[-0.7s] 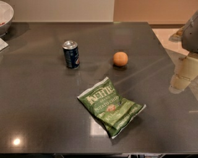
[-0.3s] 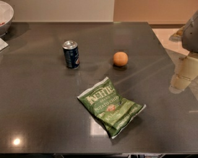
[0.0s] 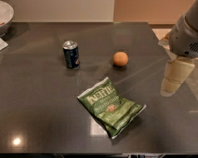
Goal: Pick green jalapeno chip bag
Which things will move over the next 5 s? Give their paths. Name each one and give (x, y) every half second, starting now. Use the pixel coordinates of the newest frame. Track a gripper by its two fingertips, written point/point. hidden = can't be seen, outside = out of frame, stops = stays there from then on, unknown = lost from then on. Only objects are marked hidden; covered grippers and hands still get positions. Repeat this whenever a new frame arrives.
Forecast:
green jalapeno chip bag: (110, 107) (110, 107) (110, 107) (110, 107) (110, 107) (109, 102) (109, 97) (111, 93) (114, 81) (118, 66) (122, 53)
robot gripper: (159, 43)/(166, 94) (143, 57)/(152, 107) (132, 70)/(142, 122) (124, 82)/(136, 134) (118, 90)/(129, 135) (120, 94)/(126, 121) (121, 99)/(123, 107) (123, 88)/(125, 95) (127, 71)/(130, 78) (131, 54)/(135, 61) (136, 39)/(140, 46)

